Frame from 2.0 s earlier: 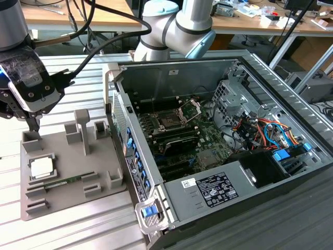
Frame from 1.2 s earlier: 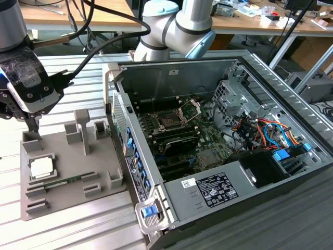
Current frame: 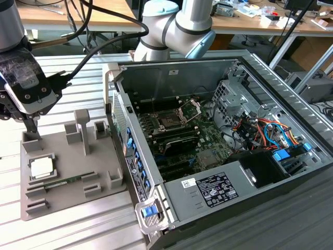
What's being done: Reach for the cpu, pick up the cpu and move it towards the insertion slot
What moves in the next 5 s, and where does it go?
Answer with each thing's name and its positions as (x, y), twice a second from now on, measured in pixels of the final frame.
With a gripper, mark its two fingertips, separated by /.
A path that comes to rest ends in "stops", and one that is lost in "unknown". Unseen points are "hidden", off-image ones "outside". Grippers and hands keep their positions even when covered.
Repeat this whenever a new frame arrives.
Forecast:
gripper: (32, 126)/(32, 126) (31, 126)/(31, 126) (30, 126)/(30, 126) (30, 127)/(29, 127) (29, 127)/(28, 127) (28, 127)/(28, 127) (27, 128)/(27, 128) (26, 128)/(26, 128) (25, 128)/(24, 128) (23, 129)/(23, 129) (22, 129)/(22, 129)

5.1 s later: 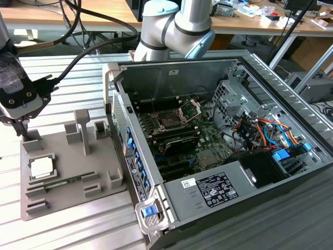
gripper: (22, 129)/(22, 129) (21, 129)/(20, 129) (20, 130)/(19, 130) (19, 130)/(18, 130) (18, 130)/(17, 130) (17, 131)/(16, 131) (15, 131)/(15, 131) (15, 131)/(14, 131) (13, 132)/(13, 132) stops

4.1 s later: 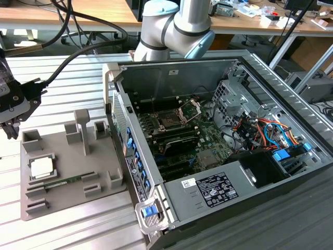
gripper: (13, 132)/(13, 132) (13, 133)/(12, 133) (13, 133)/(12, 134) (12, 134)/(12, 134) (12, 135)/(12, 135) (12, 135)/(12, 135) (13, 137)/(12, 137) (13, 137)/(13, 137) (13, 139)/(13, 139) stops

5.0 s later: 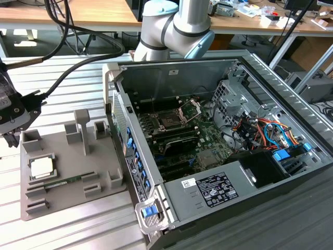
gripper: (14, 140)/(14, 140) (15, 141)/(14, 142) (15, 142)/(14, 143) (15, 143)/(15, 144) (16, 144)/(15, 144) (16, 145)/(16, 145) (16, 146)/(16, 146) (16, 147)/(16, 147) stops

